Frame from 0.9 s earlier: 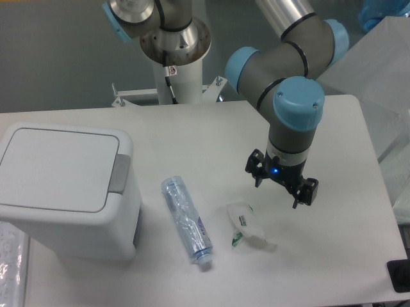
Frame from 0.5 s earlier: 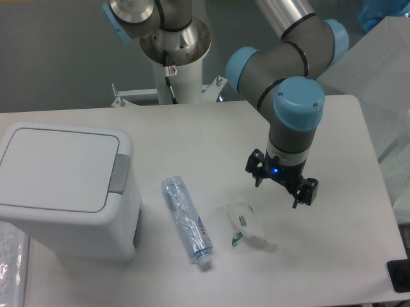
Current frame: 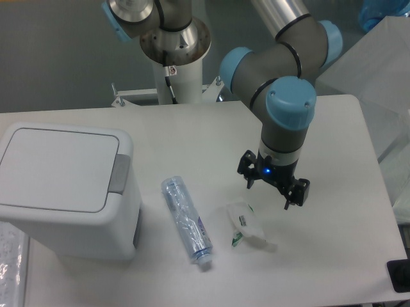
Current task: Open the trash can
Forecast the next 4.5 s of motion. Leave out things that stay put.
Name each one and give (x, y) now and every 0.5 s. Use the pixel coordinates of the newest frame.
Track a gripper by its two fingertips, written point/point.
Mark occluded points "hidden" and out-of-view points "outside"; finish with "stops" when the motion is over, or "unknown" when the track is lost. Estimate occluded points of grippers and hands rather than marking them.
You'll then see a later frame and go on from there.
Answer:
white trash can lid: (58, 169) (58, 169) (58, 169) (58, 169) (58, 169) (58, 169) (6, 147) stops
gripper: (293, 204)/(258, 185) (262, 208)/(222, 194) (221, 203)/(178, 184) (190, 201)/(147, 178) (166, 202)/(124, 178) (167, 204)/(126, 180) (167, 204)/(125, 181) (167, 203)/(125, 179) (230, 220)/(185, 204) (289, 231)/(247, 218)

